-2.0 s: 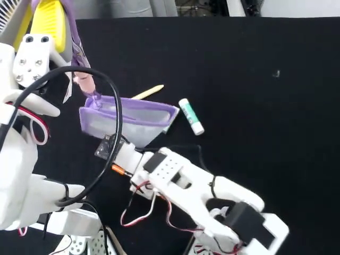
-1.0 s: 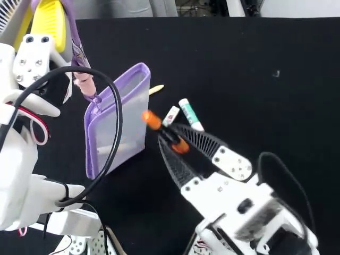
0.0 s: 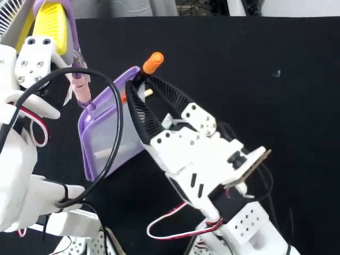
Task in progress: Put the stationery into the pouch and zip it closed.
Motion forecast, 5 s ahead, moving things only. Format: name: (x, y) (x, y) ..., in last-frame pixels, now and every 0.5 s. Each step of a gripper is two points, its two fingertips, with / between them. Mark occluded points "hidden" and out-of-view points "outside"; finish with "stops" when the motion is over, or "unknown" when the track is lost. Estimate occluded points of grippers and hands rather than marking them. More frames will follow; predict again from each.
purple mesh pouch: (112, 125) (110, 127) (112, 125) (88, 126) (65, 128) (52, 129) (52, 129) (52, 129) (51, 130) (49, 131) (48, 132)
orange and black marker: (141, 79) (122, 69) (129, 118) (106, 122) (83, 125) (69, 127) (69, 127) (69, 127) (68, 129) (66, 131) (65, 132)
cream pen: (116, 150) (116, 150) (117, 149) (93, 155) (70, 160) (56, 163) (56, 163) (56, 163) (55, 164) (54, 165) (53, 166)
right gripper: (129, 82)/(143, 76) (116, 73)/(126, 64) (112, 73)/(147, 53) (127, 85)/(154, 58) (141, 98)/(161, 63) (147, 106)/(160, 70) (138, 108)/(144, 77) (130, 110)/(129, 85) (129, 108)/(128, 88) (128, 105)/(126, 91) (126, 107)/(125, 99)

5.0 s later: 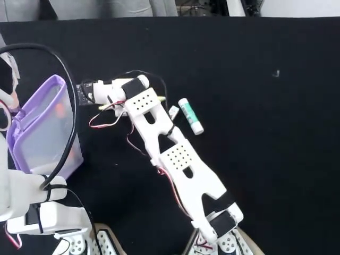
purple mesh pouch: (48, 132) (48, 131) (86, 121) (91, 133) (93, 138) (94, 138) (93, 139) (93, 139) (93, 139) (91, 139) (89, 138)
orange and black marker: (65, 132) (66, 131) (107, 118) (116, 138) (120, 146) (120, 147) (120, 147) (120, 148) (120, 148) (119, 147) (117, 145)
yellow pen: (132, 103) (133, 80) (156, 3) (168, 22) (184, 39) (181, 50) (163, 59) (154, 67) (142, 77) (138, 80) (142, 78)
cream pen: (53, 166) (53, 166) (87, 150) (86, 159) (86, 162) stops
left gripper: outside outside (0, 0)/(0, 0) (0, 0)/(8, 0) (0, 0)/(11, 0) stops
right gripper: (126, 107)/(125, 99) (126, 84)/(126, 76) (153, 3)/(165, 0) (162, 6)/(175, 0) (178, 20)/(195, 13) (174, 34)/(193, 29) (155, 45)/(173, 40) (147, 59)/(166, 53) (138, 72)/(156, 66) (134, 75)/(152, 69) (138, 74)/(156, 67)

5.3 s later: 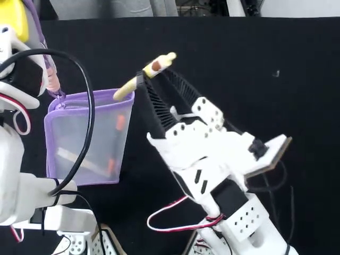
purple mesh pouch: (87, 138) (89, 139) (90, 140) (91, 140) (91, 143) (88, 144) (82, 134) (98, 126) stops
orange and black marker: (116, 144) (115, 144) (115, 144) (115, 143) (115, 146) (113, 148) (109, 141) (121, 137) stops
yellow pen: (144, 76) (132, 102) (120, 127) (113, 143) (114, 146) (112, 148) (107, 138) (120, 132) stops
cream pen: (83, 163) (85, 165) (86, 167) (87, 168) (87, 171) (85, 173) (83, 163) (93, 153) stops
left gripper: (1, 0)/(12, 0) (1, 0)/(11, 0) (0, 0)/(11, 0) (0, 0)/(10, 0) (0, 3)/(5, 3) (9, 4)/(10, 5) (43, 1)/(50, 2) stops
right gripper: (140, 73)/(159, 66) (114, 85)/(138, 72) (88, 96)/(117, 78) (82, 107)/(123, 81) (144, 95)/(181, 82) (197, 87)/(226, 86) (181, 111)/(209, 103) (179, 115)/(203, 107) (180, 116)/(198, 110) (184, 108)/(199, 104) (189, 97)/(203, 94)

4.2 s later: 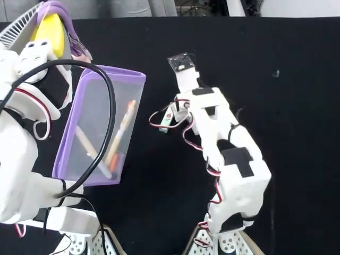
purple mesh pouch: (98, 126) (99, 126) (99, 126) (89, 142) (82, 157) (81, 160) (79, 160) (77, 159) (78, 158) stops
orange and black marker: (122, 138) (122, 138) (122, 138) (115, 145) (109, 153) (107, 154) (106, 154) (104, 154) stops
yellow pen: (120, 133) (121, 133) (121, 133) (113, 144) (108, 156) (106, 158) (105, 158) (104, 158) stops
green and white glue stick: hidden hidden (199, 93) (183, 55) (137, 86) (116, 105) (96, 116) (78, 121) (81, 113) (78, 112) (92, 159)
cream pen: (93, 152) (94, 152) (94, 152) (85, 167) (79, 181) (79, 183) stops
left gripper: (43, 2)/(50, 2) (43, 2)/(50, 2) (43, 2)/(50, 2) (9, 27)/(11, 28) (0, 36)/(0, 37) (0, 37)/(0, 38) (0, 35)/(2, 37) (0, 33)/(4, 34) (0, 35)/(2, 37) (0, 37)/(1, 39) (0, 38)/(1, 39)
right gripper: (182, 115)/(197, 110) (186, 104)/(201, 100) (191, 93)/(205, 90) (171, 44)/(191, 41) (127, 78)/(149, 71) (104, 102)/(126, 88) (81, 117)/(103, 98) (63, 120)/(82, 102) (67, 110)/(85, 94) (64, 107)/(83, 94) (54, 135)/(84, 100)

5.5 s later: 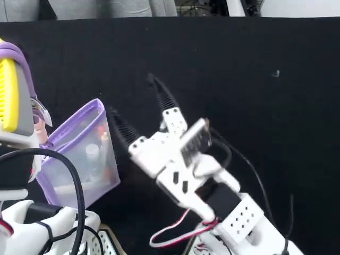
white and mint eraser: (168, 118) (168, 118) (168, 118) (164, 109) (153, 87) (142, 64) (105, 81) (61, 107) (56, 112) (55, 114) (64, 111)
left gripper: (0, 38)/(1, 39) (0, 47)/(1, 49) (0, 56)/(0, 58) (0, 61)/(0, 62) (0, 59)/(0, 60) (0, 57)/(0, 58) (4, 50)/(7, 51) (8, 41)/(15, 41) stops
right gripper: (110, 108)/(150, 74) (128, 111)/(161, 91) (146, 114)/(172, 107) (154, 104)/(174, 106) (145, 77)/(164, 79) (136, 50)/(153, 52) (96, 67)/(112, 62) (48, 96)/(63, 81) (46, 101)/(59, 88) (45, 103)/(57, 89) (56, 100)/(68, 87)

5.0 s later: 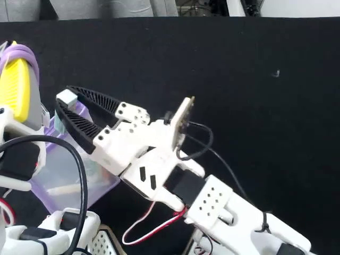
purple mesh pouch: (74, 159) (74, 160) (74, 160) (73, 159) (73, 156) (86, 148) (104, 129) (131, 122) (152, 135) (155, 154) (155, 166)
orange and black marker: (98, 154) (98, 154) (97, 154) (97, 152) (95, 150) (108, 147) (122, 139) (140, 148) (149, 160) (151, 175) (152, 185)
yellow pen: (98, 156) (98, 156) (97, 156) (97, 154) (96, 152) (108, 149) (122, 139) (139, 147) (150, 159) (152, 176) (152, 186)
green and white glue stick: (89, 165) (89, 165) (89, 165) hidden (88, 164) (99, 156) (112, 141) (131, 141) (142, 152) (145, 167) (146, 177)
white and mint eraser: (64, 111) (59, 112) (57, 117) (59, 130) (72, 151) (91, 156) (105, 137) (125, 133) (140, 142) (142, 160) (142, 171)
cream pen: (76, 188) (76, 188) (76, 188) (77, 189) (78, 187) (86, 177) (94, 157) (107, 140) (119, 144) (124, 152) (126, 157)
left gripper: (7, 41)/(15, 41) (7, 41)/(15, 41) (8, 41)/(15, 41) (8, 41)/(15, 41) (7, 41)/(15, 41) (12, 16)/(20, 16) (71, 0)/(81, 0) (130, 0)/(141, 0) (112, 45)/(121, 47) (87, 109)/(94, 111) (73, 148)/(79, 151)
right gripper: (56, 100)/(68, 87) (51, 100)/(63, 88) (48, 108)/(59, 94) (48, 126)/(57, 110) (55, 126)/(77, 98) (117, 84)/(154, 57) (210, 20)/(260, 11) (237, 1)/(297, 1) (249, 0)/(313, 0) (254, 0)/(317, 0) (256, 0)/(319, 0)

